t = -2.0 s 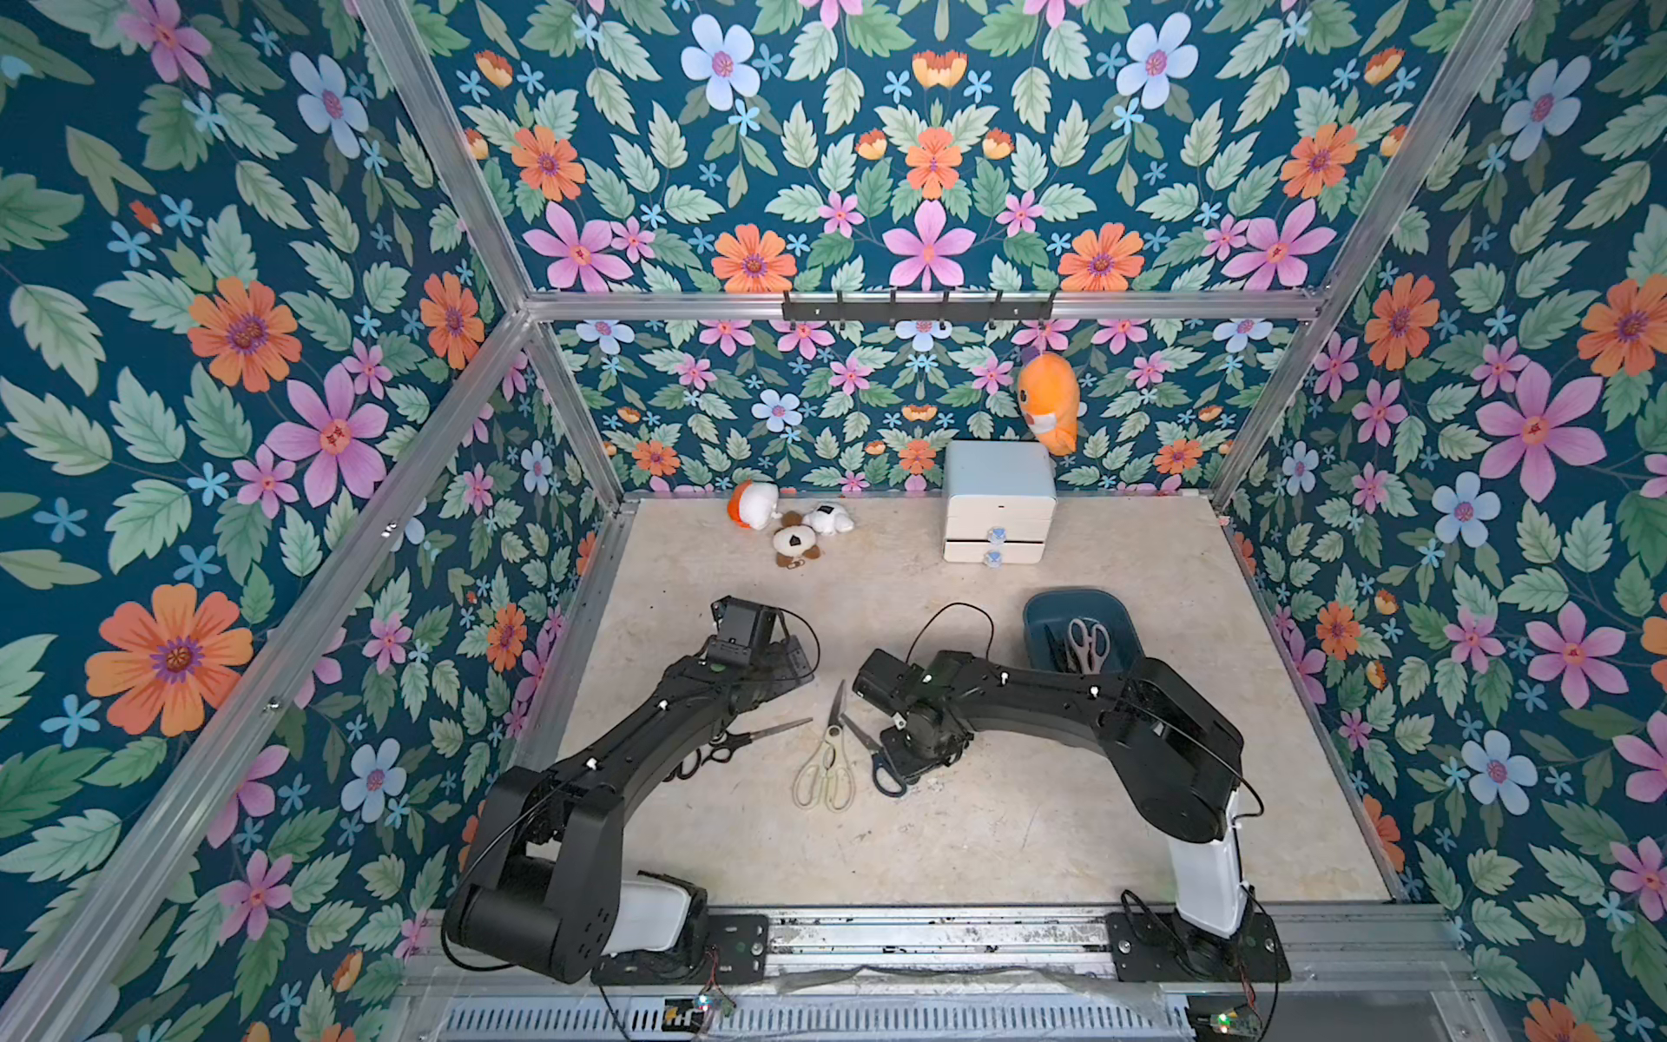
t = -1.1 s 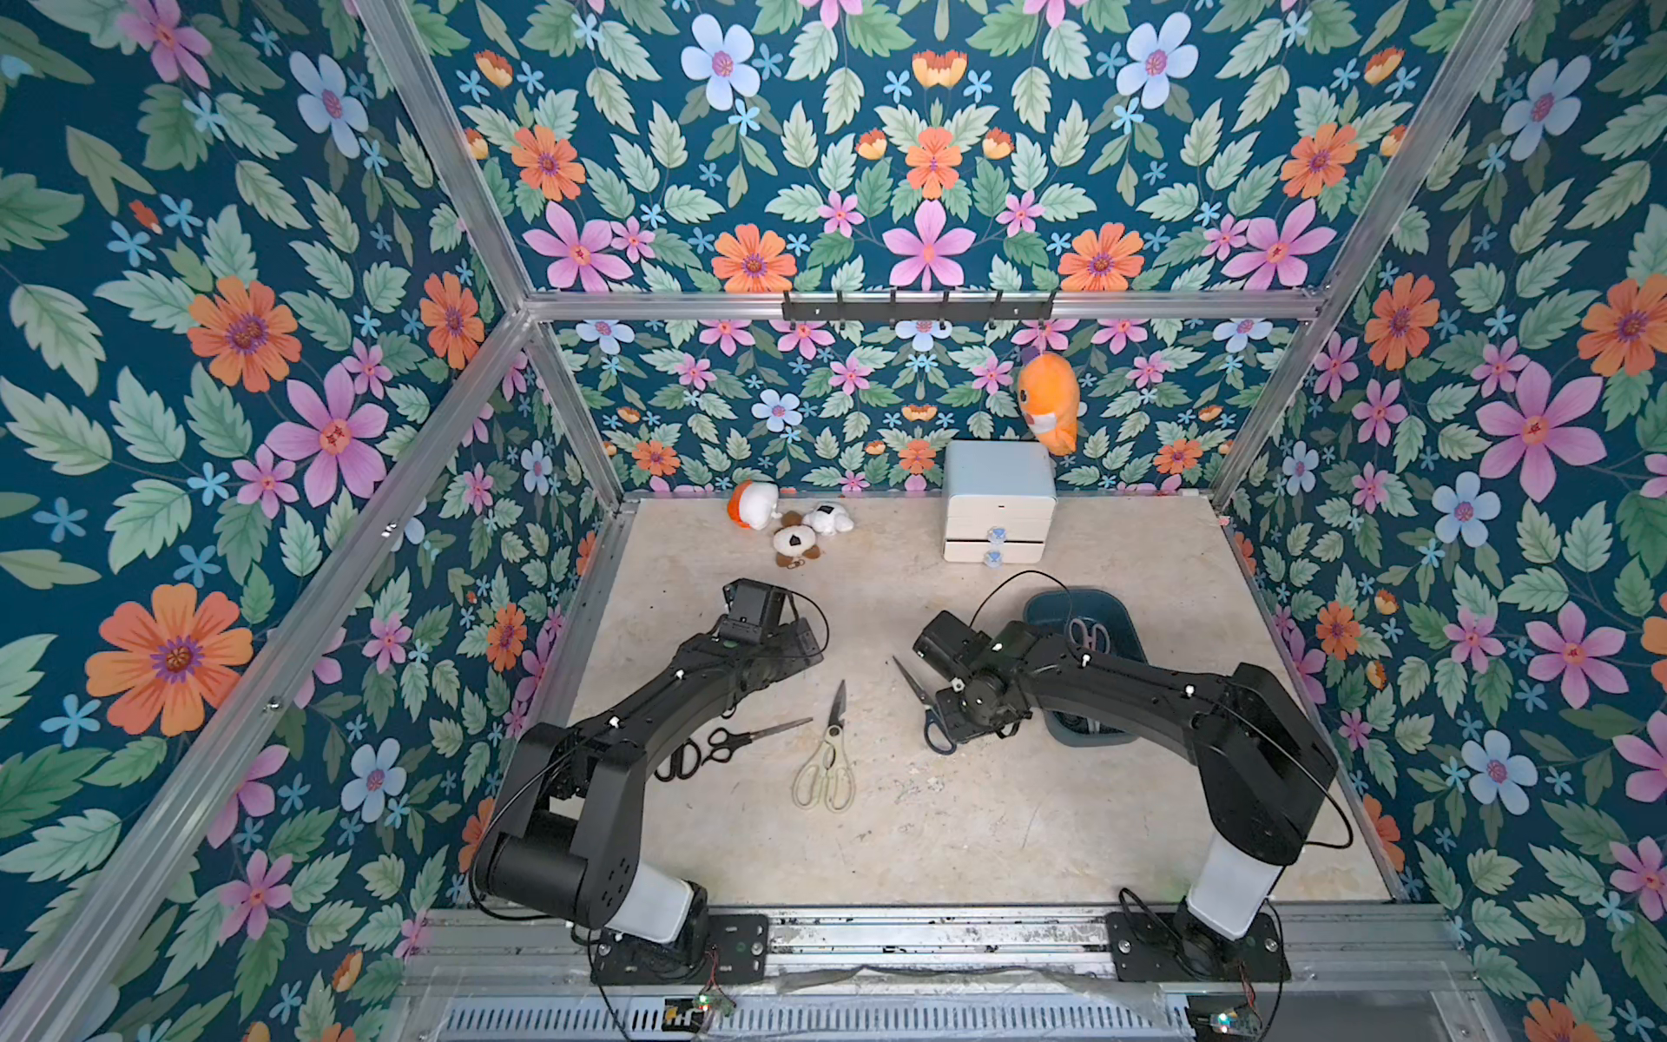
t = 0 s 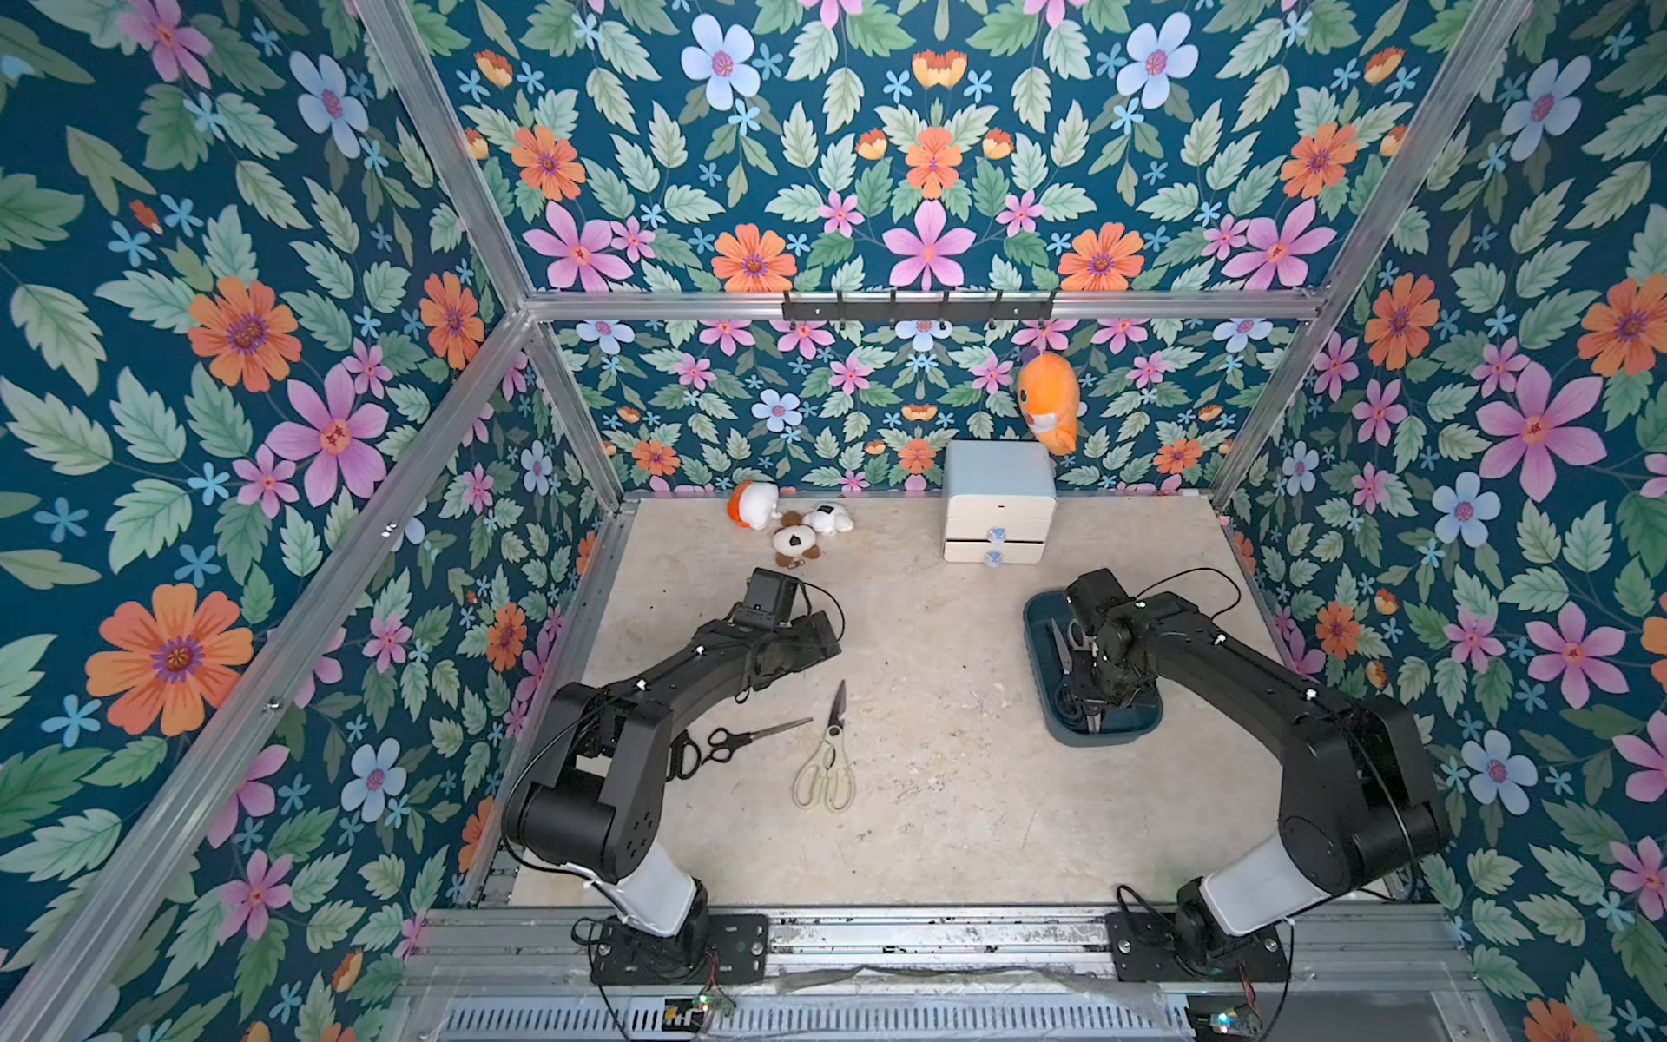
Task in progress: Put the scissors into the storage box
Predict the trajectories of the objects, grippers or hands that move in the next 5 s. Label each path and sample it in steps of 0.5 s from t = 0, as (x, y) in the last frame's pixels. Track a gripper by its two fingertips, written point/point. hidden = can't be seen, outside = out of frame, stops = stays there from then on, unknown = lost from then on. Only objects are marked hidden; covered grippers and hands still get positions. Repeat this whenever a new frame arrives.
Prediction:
cream-handled kitchen scissors: (828, 753) (828, 753) (828, 753) (828, 753) (828, 753) (828, 753) (828, 753) (828, 753) (828, 753) (843, 751) (951, 708)
left gripper: (826, 625)/(836, 654) (823, 625)/(836, 654) (820, 630)/(831, 656) (815, 633)/(826, 662) (771, 631)/(787, 658) (744, 641)/(762, 667) (742, 648)/(762, 676) (740, 651)/(761, 680) (740, 653)/(760, 682) (742, 654)/(763, 683) (756, 666)/(774, 695)
right gripper: (1071, 675)/(1084, 669) (1068, 685)/(1094, 680) (1052, 672)/(1078, 667) (935, 709)/(959, 706) (861, 742)/(888, 739) (812, 772)/(849, 770) (812, 780)/(848, 777) (819, 781)/(847, 779) (825, 779)/(842, 777) (834, 773)/(850, 770) (930, 729)/(945, 725)

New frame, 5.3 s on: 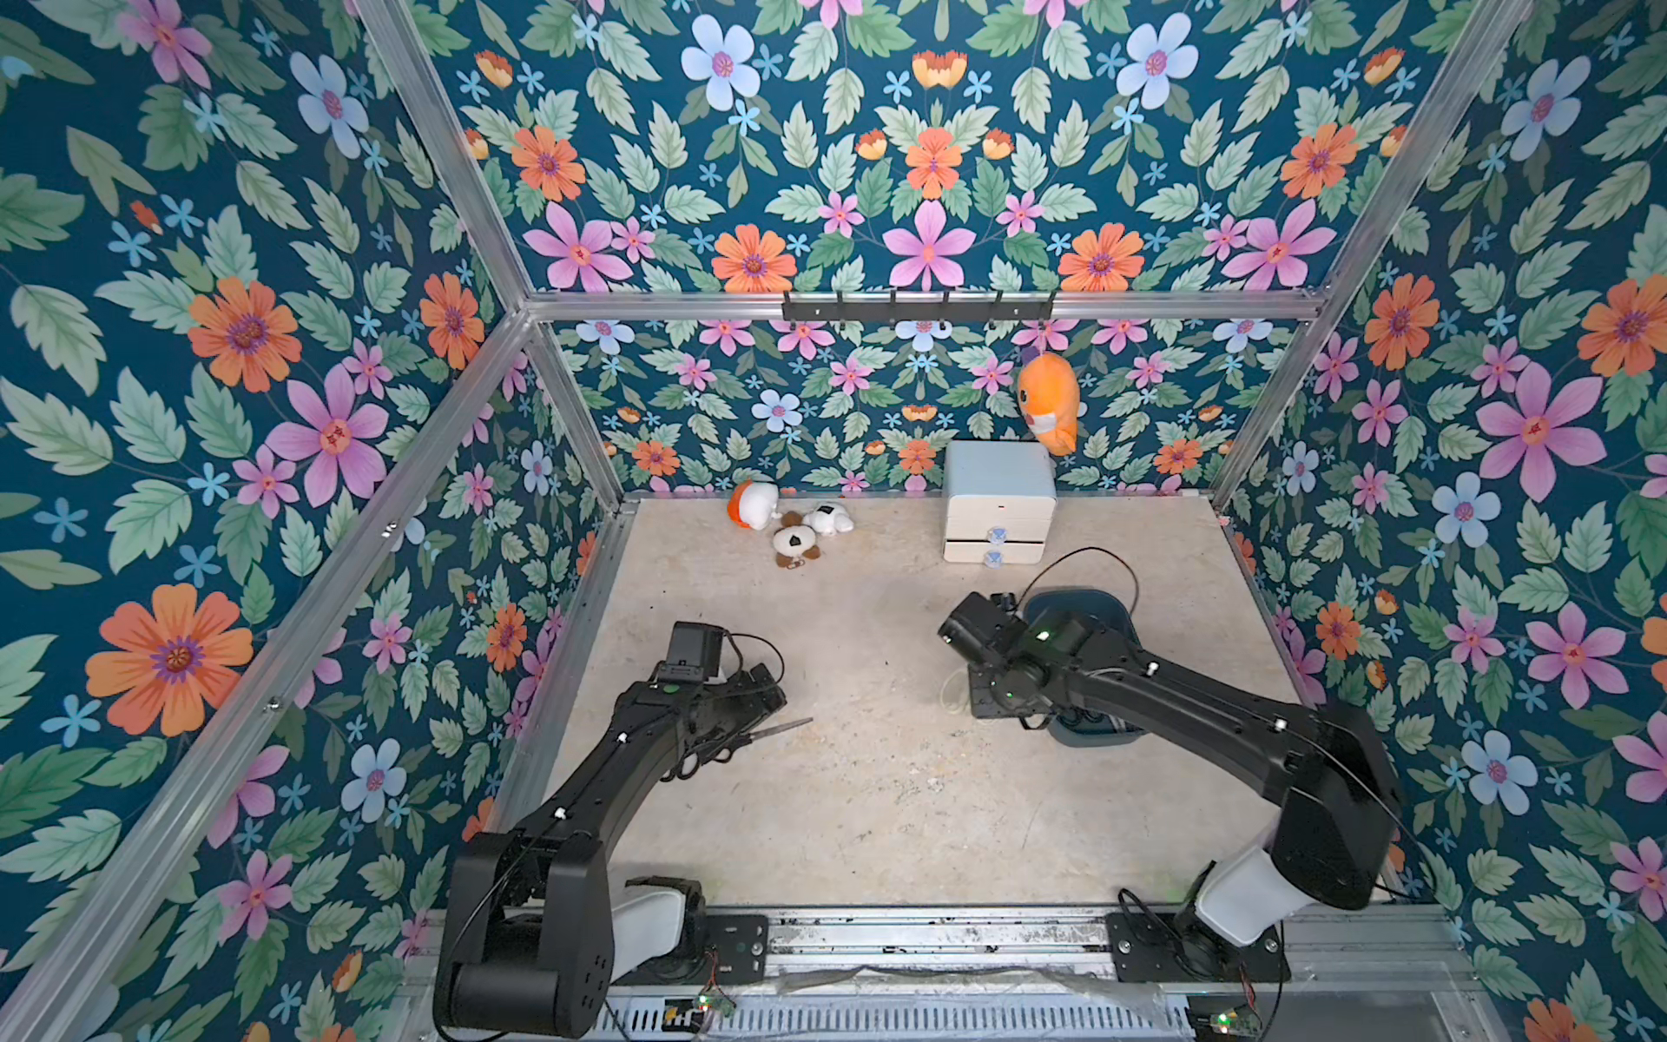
cream-handled kitchen scissors: (1021, 680) (1073, 671) (1085, 663) (1085, 663) (1088, 671) (1103, 684) stops
left gripper: (766, 675)/(781, 703) (802, 665)/(816, 694) (803, 665)/(817, 693) (782, 682)/(796, 709) (758, 704)/(769, 728) (712, 747)/(729, 766) (694, 756)/(721, 755) (695, 759)/(723, 742) (699, 763)/(724, 734) (705, 759)/(724, 733) (714, 754)/(721, 739)
right gripper: (992, 701)/(1008, 696) (1082, 682)/(1094, 674) (1095, 668)/(1106, 661) (1093, 657)/(1106, 653) (1092, 654)/(1109, 652) (1089, 639)/(1110, 649) (1082, 642)/(1102, 655) stops

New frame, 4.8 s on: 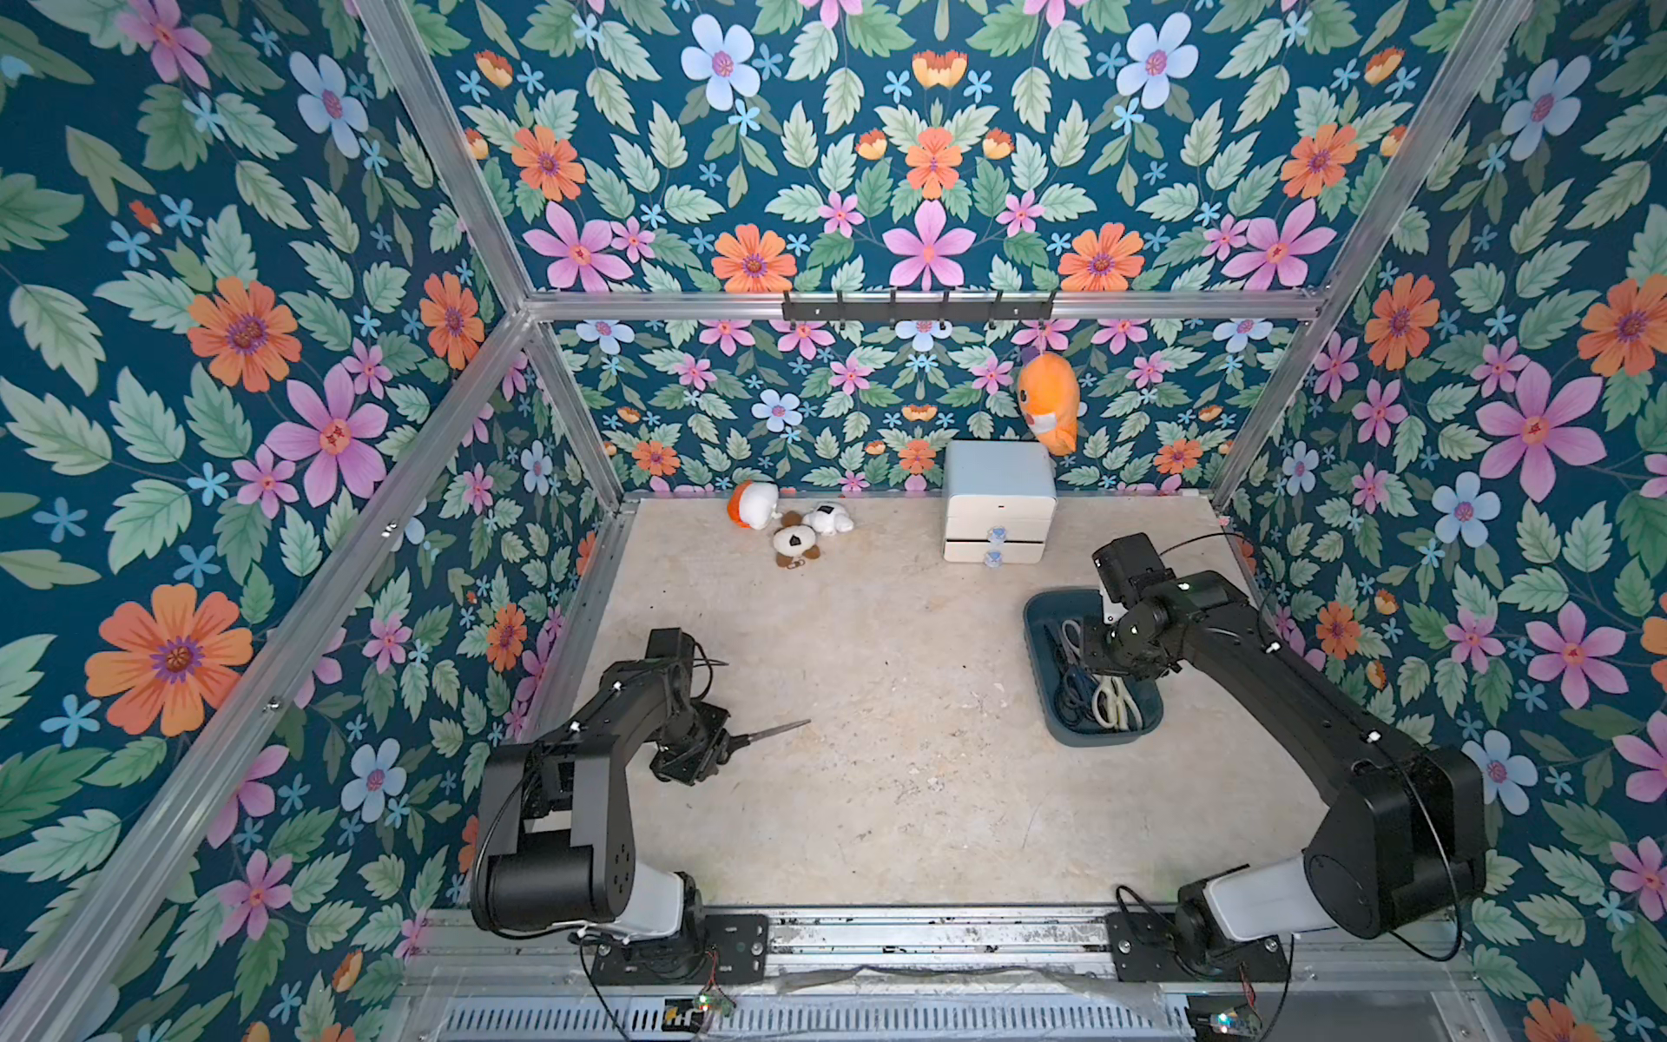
long-bladed black scissors: (747, 737) (745, 742) (760, 688) (826, 688) (891, 688) (924, 686) (918, 683) (974, 696) (1089, 667) stops
left gripper: (714, 753)/(721, 737) (714, 755)/(719, 742) (727, 696)/(732, 683) (796, 685)/(801, 672) (865, 673)/(870, 662) (902, 669)/(908, 656) (897, 676)/(904, 652) (891, 677)/(896, 649) (857, 706)/(865, 677) (815, 727)/(826, 698) (752, 748)/(772, 721)
right gripper: (1086, 651)/(1107, 664) (1089, 651)/(1110, 664) (1052, 636)/(1068, 656) (999, 638)/(1015, 658) (946, 640)/(962, 660) (910, 645)/(922, 660) (907, 651)/(915, 659) (964, 664)/(972, 672) (1089, 630)/(1097, 638) (1086, 625)/(1094, 636) (1086, 630)/(1101, 649)

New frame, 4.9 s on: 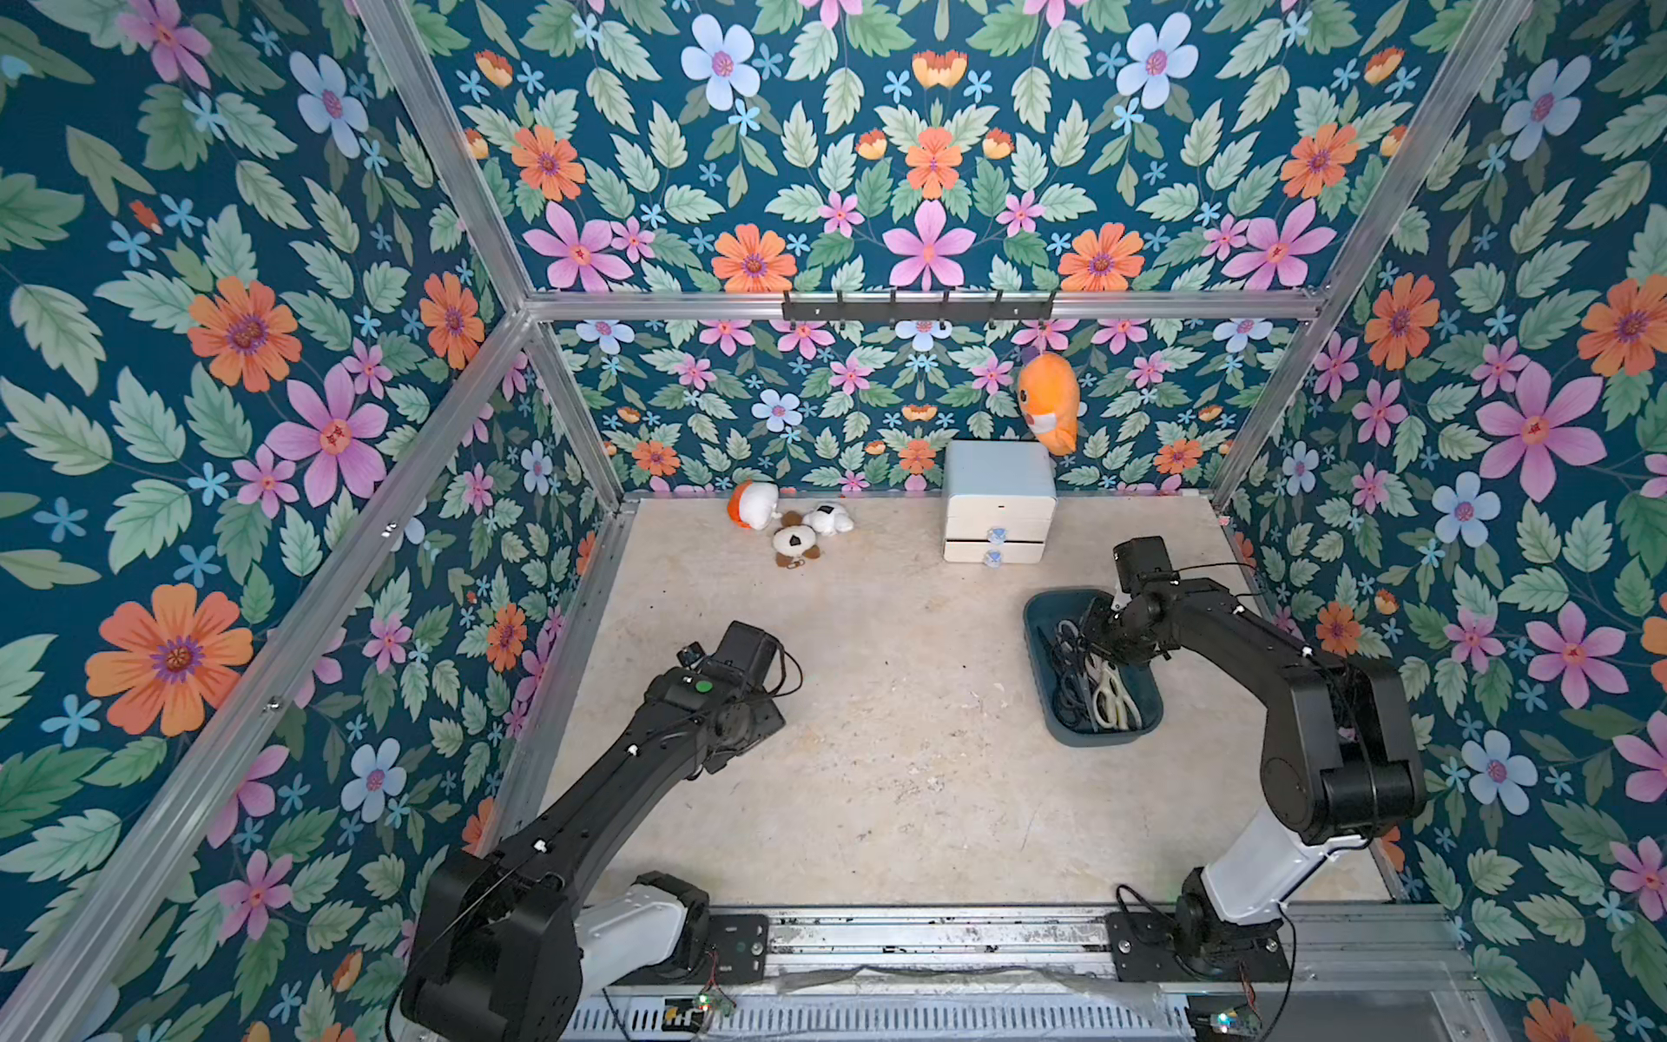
black scissors with large loops: hidden hidden (680, 745) (680, 745) (680, 745) (686, 747) (688, 746) (706, 692) (782, 663) (849, 653) (870, 653)
left gripper: (758, 745)/(776, 719) (737, 755)/(761, 728) (715, 765)/(746, 737) (696, 754)/(733, 733) (690, 746)/(727, 732) (692, 739)/(715, 732) (693, 735)/(709, 730) (717, 685)/(731, 678) (801, 662)/(812, 652) (864, 657)/(870, 647) (879, 658)/(885, 648)
right gripper: (1084, 628)/(1099, 646) (1091, 637)/(1107, 656) (1099, 645)/(1114, 666) (1102, 647)/(1117, 668) (1104, 644)/(1119, 665) (1106, 642)/(1122, 662) (1082, 648)/(1098, 671) (1026, 643)/(1042, 667) (955, 630)/(973, 654) (907, 622)/(925, 645) (896, 626)/(914, 648)

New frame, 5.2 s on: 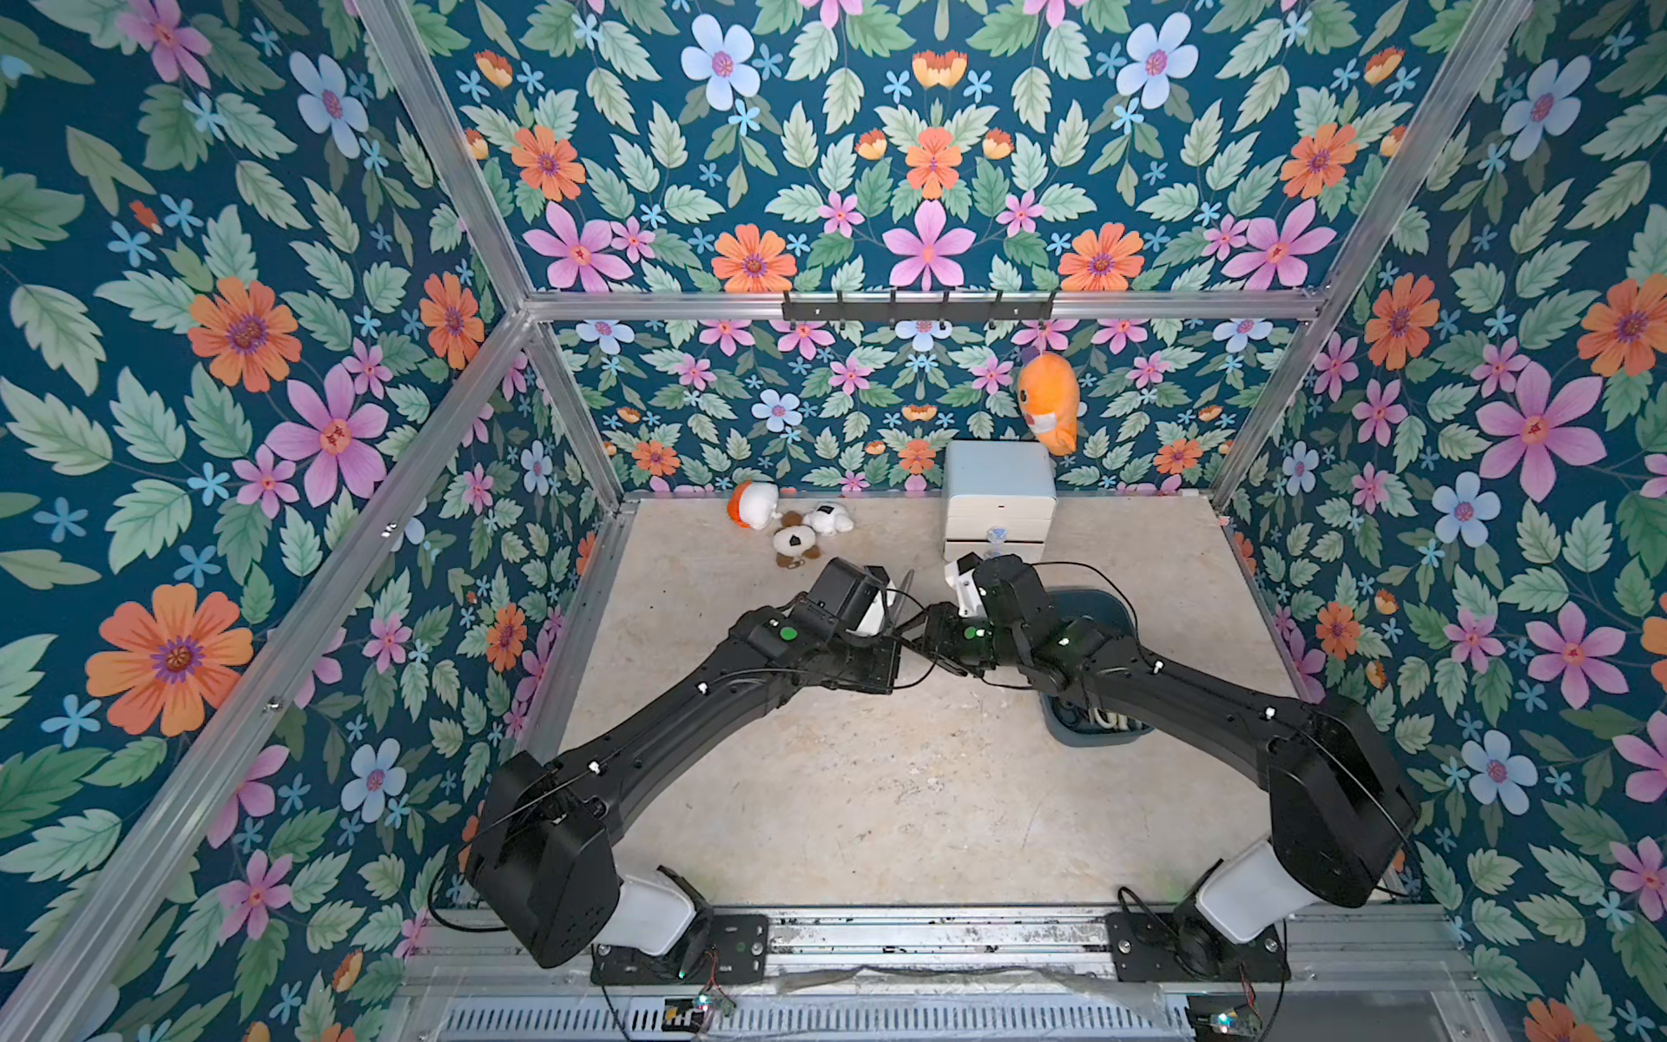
black scissors with large loops: (873, 654) (877, 651) (883, 651) (920, 647) (1029, 648) (1081, 676) stops
left gripper: (880, 659)/(886, 649) (881, 660)/(886, 649) (881, 664)/(887, 648) (871, 677)/(878, 648) (853, 688)/(858, 656) (845, 689)/(852, 658) (827, 696)/(828, 663) (808, 702)/(802, 668) (767, 692)/(749, 663) (719, 688)/(703, 659) (720, 677)/(711, 647)
right gripper: (896, 630)/(914, 651) (893, 630)/(907, 647) (891, 633)/(901, 643) (924, 630)/(932, 640) (1031, 624)/(1041, 631) (1090, 640)/(1100, 647) (1085, 641)/(1098, 652) (1079, 641)/(1097, 656) (1098, 625)/(1118, 640) (1133, 675)/(1162, 677) (1116, 676)/(1145, 687)

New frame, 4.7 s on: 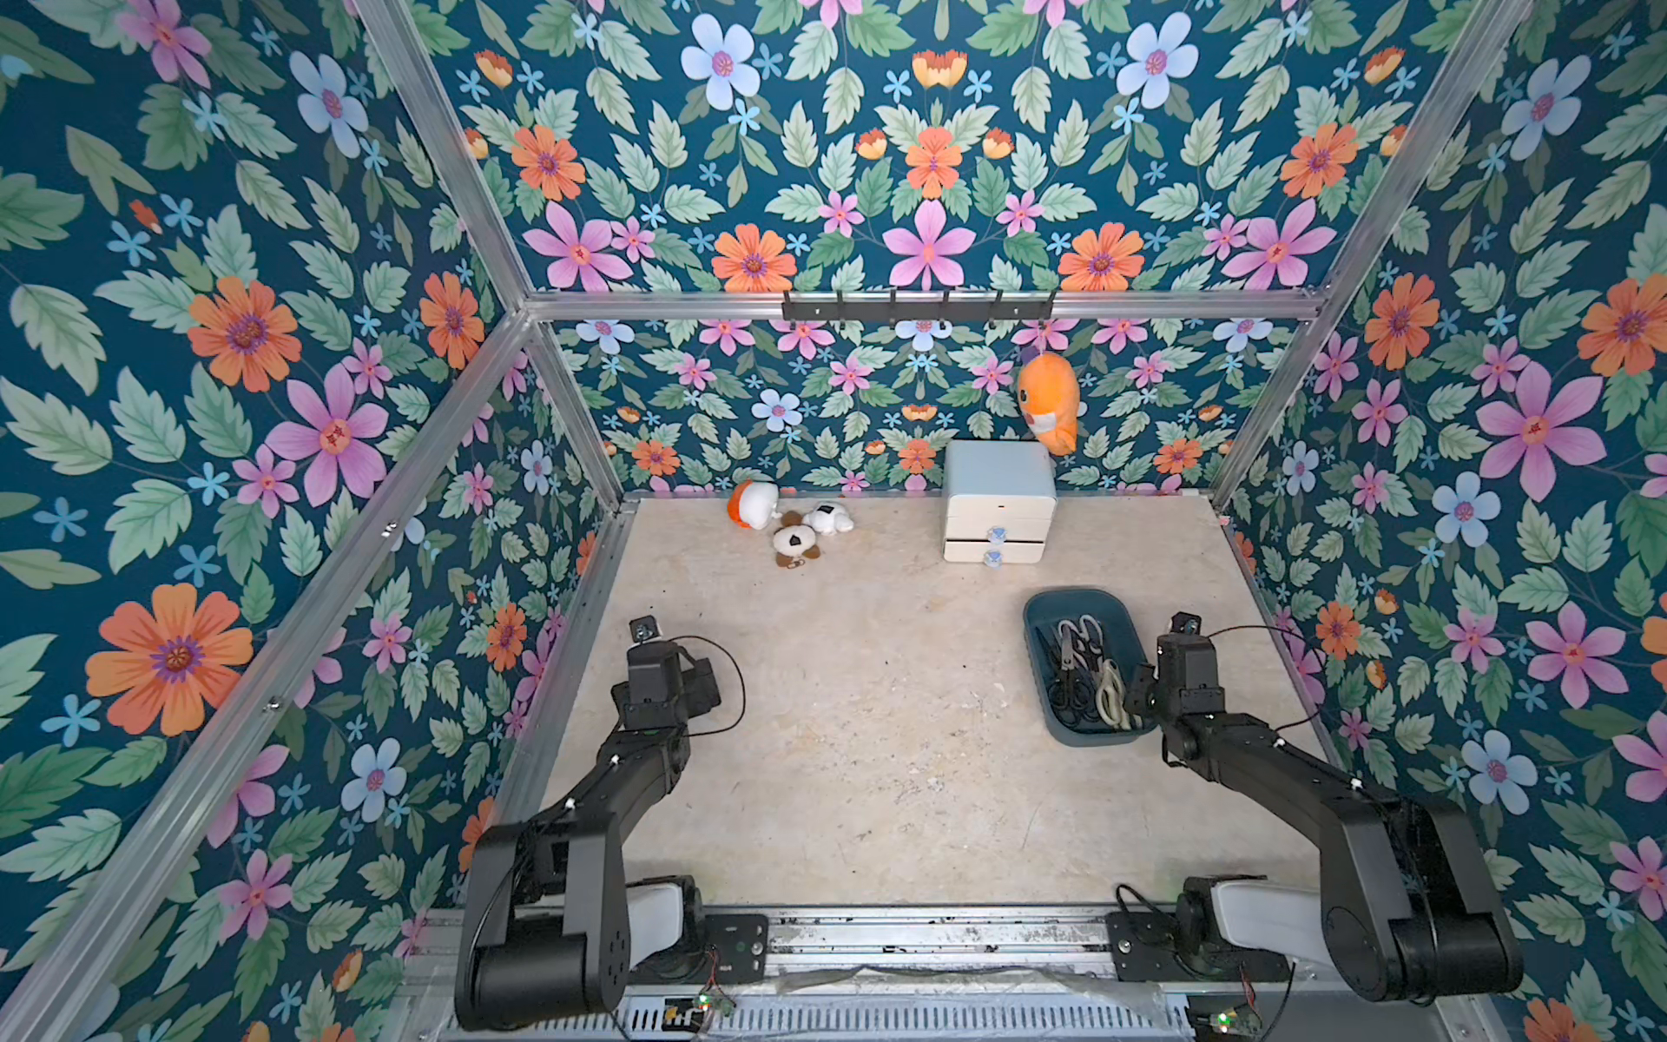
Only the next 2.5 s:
left gripper: (714, 696)/(703, 667) (724, 664)/(716, 633) (740, 680)/(734, 649) stops
right gripper: (1133, 690)/(1162, 698) (1104, 667)/(1133, 680) (1107, 667)/(1136, 683) (1116, 657)/(1133, 679) (1124, 648)/(1131, 676) (1133, 638)/(1128, 672)

